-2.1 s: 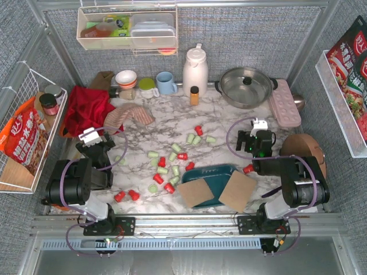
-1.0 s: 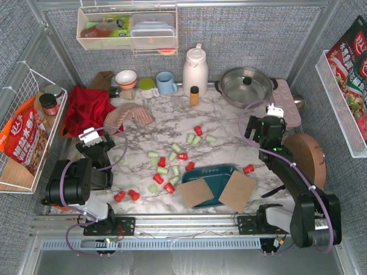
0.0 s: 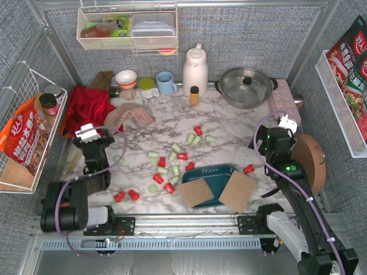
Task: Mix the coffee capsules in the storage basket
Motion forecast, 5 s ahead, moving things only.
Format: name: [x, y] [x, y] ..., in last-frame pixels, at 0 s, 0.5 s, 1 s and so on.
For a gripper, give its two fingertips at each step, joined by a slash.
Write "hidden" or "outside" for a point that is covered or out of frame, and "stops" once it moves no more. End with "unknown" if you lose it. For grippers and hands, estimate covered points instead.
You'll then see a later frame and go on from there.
small cardboard sheet: [196, 192] [196, 192] [196, 192] [196, 192] [196, 192] [196, 192] [197, 192] [198, 176] [201, 158] [198, 160] [194, 163]
teal storage basket: [210, 186] [210, 186] [210, 186] [210, 186] [210, 186] [210, 186] [210, 186] [210, 183] [210, 179] stops
robot's left gripper: [85, 135]/[104, 127] [93, 131]/[106, 117] [139, 145]/[153, 140] [177, 169]/[189, 170] [176, 179]/[189, 179] [175, 184]/[187, 183] [185, 181]/[185, 181] [190, 159]/[190, 159] [193, 149]/[193, 149] [196, 152]/[196, 152] [191, 156]/[191, 156]
robot's right gripper: [255, 138]/[276, 145] [237, 140]/[258, 143] [230, 142]/[251, 143] [228, 143]/[249, 143] [227, 143]/[248, 143] [227, 143]/[248, 143] [227, 143]/[248, 143] [220, 146]/[240, 141] [208, 148]/[224, 137] [199, 153]/[206, 139] [196, 159]/[200, 146]

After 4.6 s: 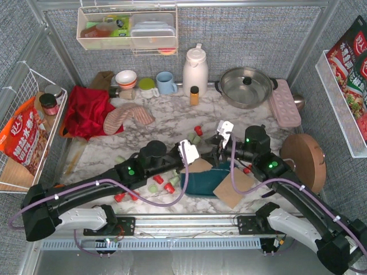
small cardboard sheet: [197, 162] [193, 163] [194, 153] hidden hidden [256, 142] stops
large cardboard sheet: [234, 187] [234, 187] [234, 187] [234, 187] [234, 187] [234, 187] [233, 187] [232, 187] [232, 185] [241, 157] [258, 143]
robot's left gripper: [198, 154]/[198, 154] [191, 154]/[191, 154] [180, 139]/[193, 156] [166, 128]/[187, 138] [195, 144]/[209, 159] [210, 168]/[216, 183] [215, 172]/[221, 185] [214, 172]/[221, 184] [213, 170]/[220, 182] [206, 159]/[216, 171] [192, 148]/[206, 157]
robot's right gripper: [199, 155]/[204, 141] [195, 160]/[198, 147] [194, 153]/[194, 153] [247, 126]/[247, 126] [242, 123]/[259, 125] [247, 156]/[262, 159] [242, 179]/[257, 186] [240, 178]/[250, 185] [246, 177]/[246, 177] [255, 150]/[255, 150] [270, 129]/[270, 129]

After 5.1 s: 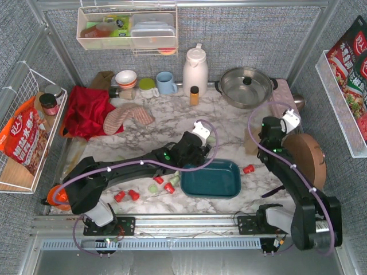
teal storage basket: [210, 179] [210, 179] [217, 167] [220, 170] [219, 171] [215, 152] [211, 138] [226, 125] [232, 125] [227, 132] [224, 132]
green coffee capsule: [211, 139] hidden hidden hidden hidden hidden hidden [211, 139] [211, 139] [206, 138] [202, 138]
robot's left gripper: [191, 148]/[205, 156] [194, 157]/[202, 168] [194, 160]/[199, 167] [196, 160]/[201, 168] [201, 164]/[201, 165] [191, 147]/[191, 147] [188, 140]/[189, 140] [180, 134]/[197, 140] [167, 129]/[188, 134] stops
robot's right gripper: [269, 128]/[271, 130] [258, 120]/[269, 125] [240, 134]/[252, 137] [234, 137]/[246, 139] [239, 144]/[250, 147] [239, 144]/[251, 149] [218, 145]/[226, 146] [235, 134]/[235, 134] [251, 132]/[251, 132] [242, 135]/[244, 135] [236, 133]/[247, 133]

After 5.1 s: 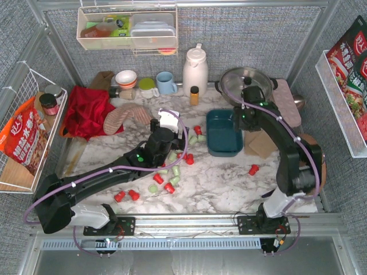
robot's left gripper: [165, 128]/[186, 133] [164, 127]/[185, 132] [164, 127]/[185, 132] [164, 127]/[185, 132] [163, 127]/[185, 132] [164, 129]/[185, 134] [165, 131]/[185, 135] [162, 137]/[180, 140] [168, 143]/[184, 148] [172, 147]/[183, 151] [175, 144]/[185, 148]
robot's right gripper: [237, 130]/[250, 130] [254, 147]/[267, 153] [248, 168]/[259, 174] [247, 165]/[256, 169] [247, 165]/[254, 168] [240, 139]/[247, 140] [219, 133]/[229, 132] [215, 134]/[227, 132] [213, 137]/[224, 134] [213, 137]/[224, 134] [209, 135]/[220, 131]

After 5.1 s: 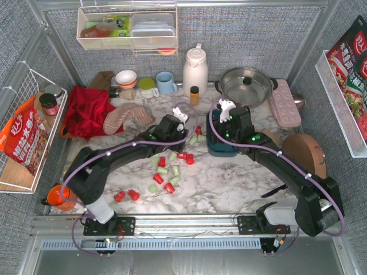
green coffee capsule: hidden [188, 146] [188, 144] [189, 142] hidden hidden hidden [224, 139] stops
red coffee capsule: [182, 156] hidden hidden hidden [182, 156] [177, 158] [173, 161] [170, 163] [170, 163] [171, 162] [174, 162]
robot's left gripper: [176, 142]/[185, 146] [186, 143]/[193, 152] [188, 142]/[195, 151] [183, 133]/[197, 149] [176, 131]/[194, 139] [170, 146]/[185, 153] [166, 151]/[178, 155] [163, 149]/[177, 153] [156, 160]/[167, 160] [160, 156]/[167, 156] [165, 155]/[171, 154]
robot's right gripper: [206, 135]/[217, 131] [188, 136]/[196, 132] [185, 148]/[193, 143] [188, 144]/[192, 142] [225, 131]/[230, 131] [219, 134]/[228, 133] [216, 135]/[225, 133] [214, 135]/[223, 134] [212, 135]/[221, 134] [211, 135]/[220, 134] [209, 136]/[218, 134]

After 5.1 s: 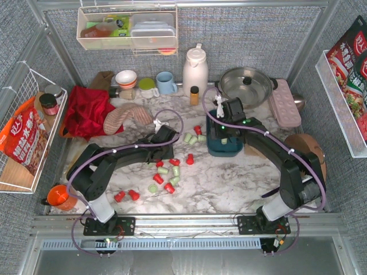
robot's left gripper: [166, 155]/[172, 154] [205, 121]/[211, 122] [204, 127]/[217, 130] [155, 159]/[165, 157] [145, 166]/[150, 164] [149, 161]/[153, 160] [152, 162]/[156, 162] [147, 158]/[154, 157] [133, 166]/[148, 162] [139, 166]/[151, 163] [141, 164]/[150, 162]
robot's right gripper: [209, 135]/[218, 133] [228, 133]/[238, 133] [238, 129]/[249, 131] [232, 128]/[243, 130] [229, 129]/[239, 131] [227, 130]/[237, 131] [226, 130]/[236, 131] stops

